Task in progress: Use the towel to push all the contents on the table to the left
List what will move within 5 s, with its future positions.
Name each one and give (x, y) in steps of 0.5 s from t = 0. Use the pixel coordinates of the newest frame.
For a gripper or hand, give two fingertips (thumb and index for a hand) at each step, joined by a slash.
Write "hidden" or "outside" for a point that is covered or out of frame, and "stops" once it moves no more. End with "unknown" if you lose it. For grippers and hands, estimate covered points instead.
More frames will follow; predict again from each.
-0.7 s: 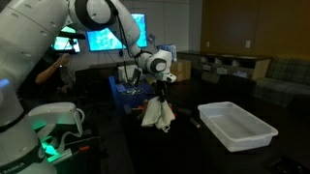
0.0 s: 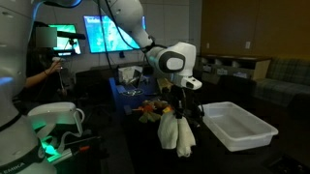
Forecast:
white towel: (176, 133) (185, 147) (191, 155) (190, 142) (187, 125) (180, 111) (180, 101) (197, 101) (214, 101) (224, 119) (229, 126)
blue sponge: hidden hidden (175, 124) (174, 123) (170, 118) hidden hidden hidden hidden (169, 102) (169, 102)
human hand: (59, 61)/(62, 62) (76, 73)/(80, 75) (92, 82)/(96, 83) (100, 78)/(104, 79) (103, 73)/(107, 74) outside outside outside outside outside (80, 88)/(82, 91)
gripper: (176, 118)/(175, 117) (194, 136)/(193, 135) (189, 142)/(190, 142) (189, 133)/(189, 133) (184, 115)/(184, 114) (174, 101)/(174, 101) (176, 84)/(176, 83) (192, 67)/(192, 67) (217, 68)/(217, 67) (223, 88)/(222, 86) (224, 86)/(219, 83)

